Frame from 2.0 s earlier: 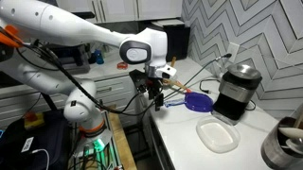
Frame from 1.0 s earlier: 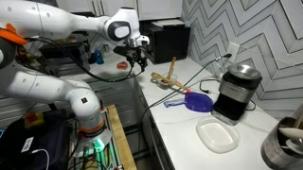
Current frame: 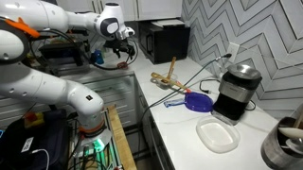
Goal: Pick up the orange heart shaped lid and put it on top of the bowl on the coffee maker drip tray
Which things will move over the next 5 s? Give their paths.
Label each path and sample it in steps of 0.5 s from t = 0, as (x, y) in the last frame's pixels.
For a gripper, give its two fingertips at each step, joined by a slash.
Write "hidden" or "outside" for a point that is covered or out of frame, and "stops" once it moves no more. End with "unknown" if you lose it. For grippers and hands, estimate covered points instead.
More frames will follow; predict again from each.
orange heart-shaped lid: (122, 66) (122, 66) (122, 66) (122, 66) (122, 66) (122, 66) (122, 66) (123, 65) (129, 64) (138, 61) (147, 59)
gripper: (132, 59)/(121, 58) (132, 59)/(122, 58) (128, 60)/(118, 60) (131, 63)/(121, 64) (129, 62)/(119, 62) (129, 62)/(120, 62) (131, 63)/(124, 64) (128, 65)/(126, 65) (134, 64)/(133, 64) (138, 65)/(137, 65) (150, 61)/(149, 61)

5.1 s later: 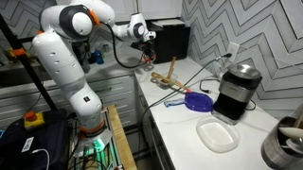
orange heart-shaped lid: (150, 58) (155, 58) (167, 60) (185, 68) (192, 76) (195, 84) (202, 94) (208, 102) (216, 103) (220, 103) (223, 103)
gripper: (153, 60)/(152, 60) (155, 61)/(155, 61) (167, 63)/(167, 62) (184, 71)/(184, 70) (188, 85)/(189, 84) (190, 93)/(191, 92) (190, 108)/(192, 107) (200, 107)/(202, 106) (207, 106)/(209, 105) (211, 106)/(212, 105) (217, 105)/(218, 104)

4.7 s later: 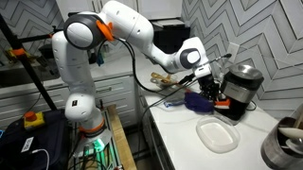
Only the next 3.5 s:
orange heart-shaped lid: (222, 103) (223, 103) (222, 104) (221, 104) (223, 105) (225, 105) (226, 107) (226, 108)
gripper: (215, 105)/(216, 104) (217, 105)/(219, 104) (216, 105)/(217, 104) (216, 107)/(217, 105) (218, 106)/(219, 105) (219, 107)/(221, 105) (217, 108)/(225, 101) (215, 106)/(225, 98)

